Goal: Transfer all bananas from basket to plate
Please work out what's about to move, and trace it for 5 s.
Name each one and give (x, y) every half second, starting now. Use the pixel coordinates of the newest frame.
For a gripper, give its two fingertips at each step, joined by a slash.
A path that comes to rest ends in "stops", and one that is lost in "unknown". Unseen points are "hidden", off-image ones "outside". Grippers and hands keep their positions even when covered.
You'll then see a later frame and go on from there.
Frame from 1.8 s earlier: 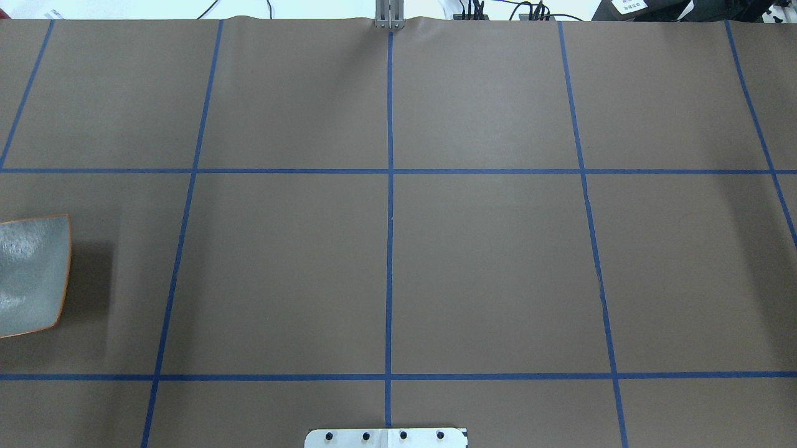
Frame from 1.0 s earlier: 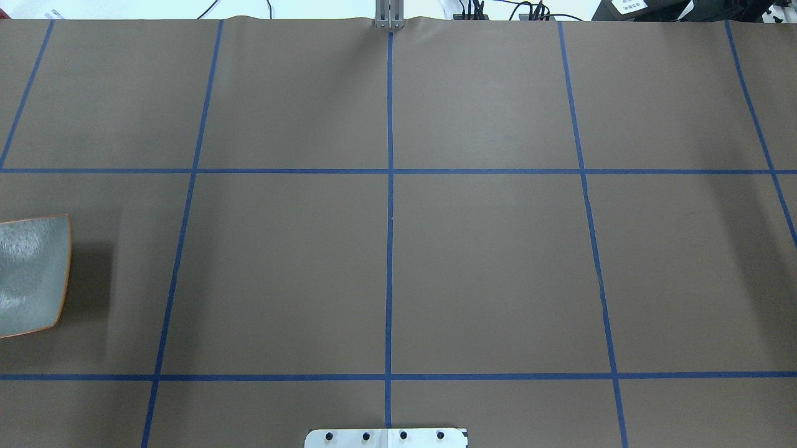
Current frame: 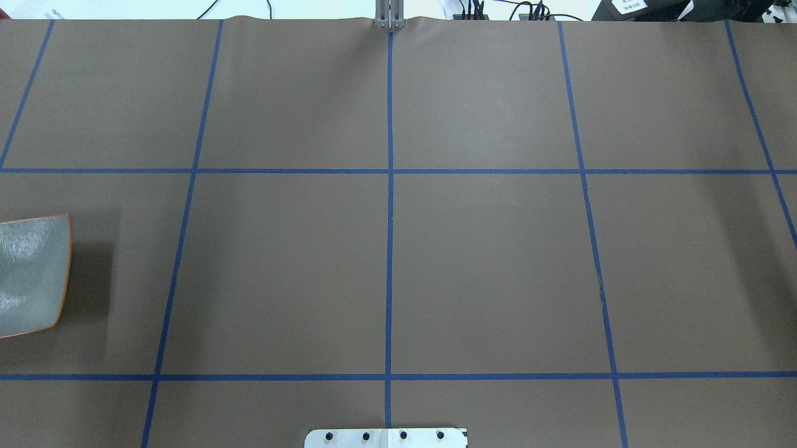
curved yellow banana: hidden hidden hidden hidden hidden hidden hidden hidden (769, 116) (688, 75) (565, 80)
robot's left gripper: outside outside outside outside outside outside outside outside outside outside (17, 93)/(58, 96)
robot's right gripper: outside outside outside outside outside outside outside outside outside (696, 91)/(708, 77) (558, 96)/(574, 86)

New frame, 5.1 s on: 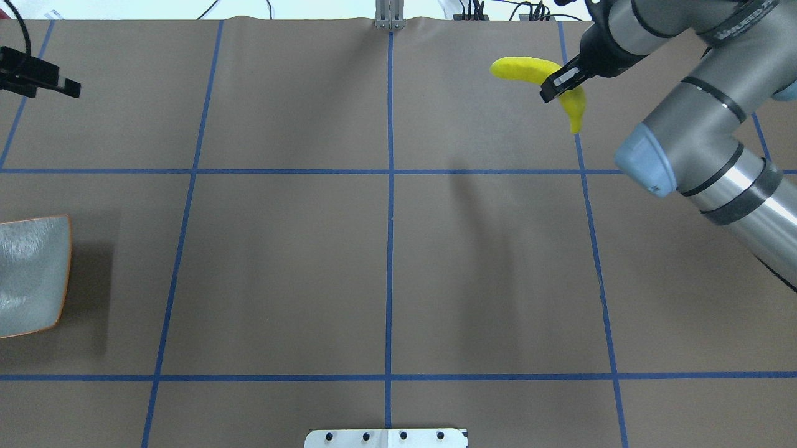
curved yellow banana: (548, 81) (456, 100) (368, 116) (337, 134) (331, 141) (326, 147) (320, 153) (312, 151) (242, 162) (109, 209) (30, 275)
robot's left gripper: (37, 91)/(77, 91) (148, 91)/(185, 59) (233, 121)/(265, 75) (270, 135)/(301, 86) (282, 149)/(314, 102) (296, 157)/(321, 122) (304, 154)/(320, 132) (297, 151)/(311, 132) (228, 155)/(242, 138) (84, 195)/(99, 183) outside
robot's right gripper: (542, 99)/(558, 89) (449, 121)/(468, 110) (376, 144)/(395, 130) (349, 166)/(369, 151) (340, 175)/(360, 160) (337, 175)/(357, 160) (326, 177)/(356, 154) (313, 176)/(366, 142) (372, 136)/(425, 110) (474, 99)/(522, 78) (547, 78)/(592, 52)

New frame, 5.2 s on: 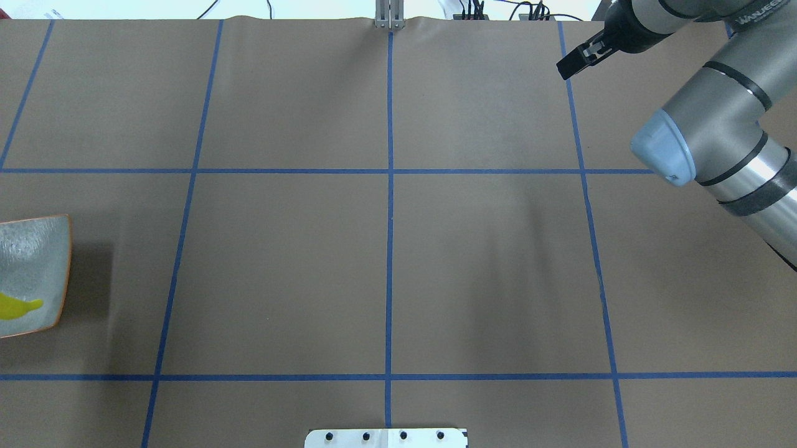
curved yellow banana: (10, 305) (10, 270) (14, 261) (15, 274) stops
robot's right gripper: (563, 75)/(607, 49) (568, 74)/(612, 47) (568, 74)/(612, 47) (585, 70)/(629, 46) (690, 81)/(735, 62) outside outside outside outside outside outside

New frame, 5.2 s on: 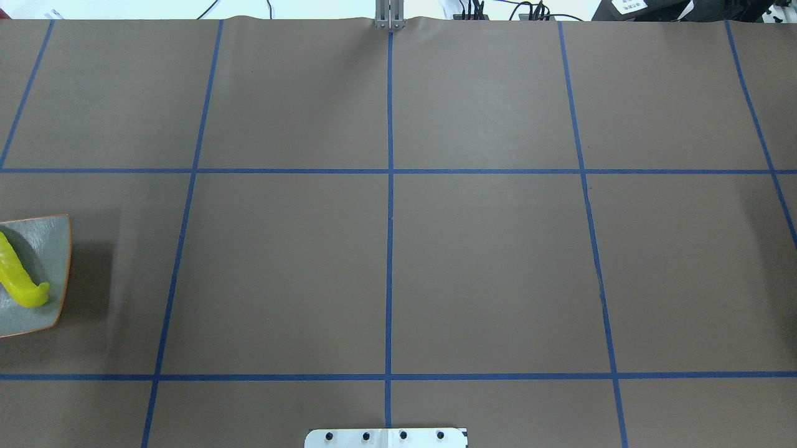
yellow banana with dark tip: hidden hidden hidden hidden (468, 129) (373, 148) (301, 171) (279, 177) (275, 180) (256, 178) (149, 211)
robot's left gripper: outside outside outside (9, 126)/(33, 130) (102, 113)/(130, 108) (195, 130)/(228, 119) (246, 175)/(276, 171) (269, 205)/(295, 207) (282, 210)/(292, 212) (261, 213)/(272, 214) (146, 232)/(156, 231)
robot's right gripper: outside outside (768, 77)/(790, 72) (598, 76)/(618, 79) (462, 94)/(482, 102) (373, 108)/(394, 120) (306, 127)/(329, 141) (281, 135)/(305, 149) (278, 134)/(304, 148) (290, 104)/(347, 132) (398, 103)/(447, 121)

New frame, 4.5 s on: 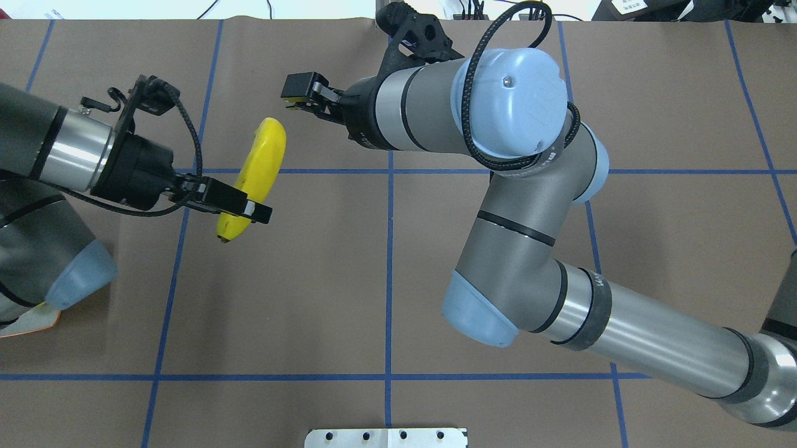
yellow banana with dark tip: (255, 178) (145, 212) (44, 246) hidden hidden hidden hidden hidden hidden hidden hidden
robot's left gripper: (257, 213)/(268, 214) (142, 234)/(152, 232) (48, 286)/(61, 284) outside outside outside outside outside outside/(11, 182) outside/(15, 177) outside/(19, 172)
robot's right gripper: (294, 103)/(350, 131) (402, 102)/(451, 120) (512, 91)/(561, 97) (581, 85)/(630, 85) (586, 84)/(635, 84) (588, 85)/(637, 85) (599, 86)/(648, 85) (679, 105)/(728, 96) outside outside outside

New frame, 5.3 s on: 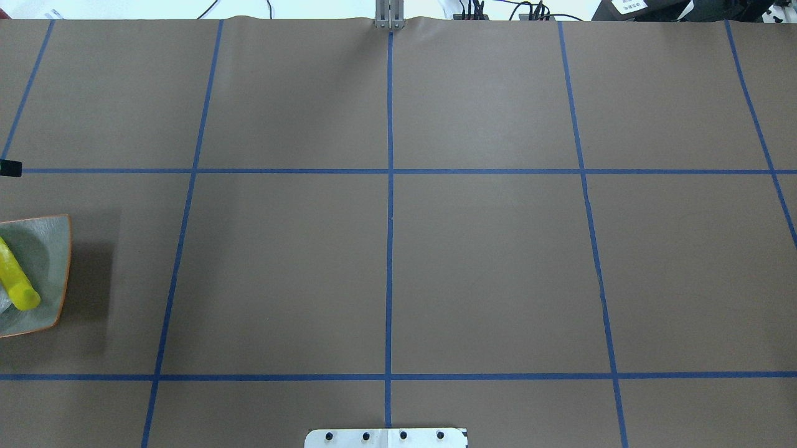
yellow banana with dark tip: hidden hidden hidden hidden hidden (663, 47) (530, 67) (437, 99) (386, 129) (360, 144) (347, 149)
robot's left gripper: outside/(21, 170) outside/(21, 170) outside/(22, 170) (6, 155)/(35, 156) (105, 139)/(132, 131) (210, 141)/(239, 126) (288, 159)/(320, 138) (317, 175)/(350, 155) (325, 187)/(360, 169) (328, 191)/(362, 173) (344, 181)/(359, 173)
robot's right gripper: outside outside outside outside outside (650, 25)/(670, 34) (517, 37)/(536, 52) (428, 70)/(447, 87) (381, 96)/(401, 113) (350, 118)/(371, 135) (339, 123)/(361, 139)

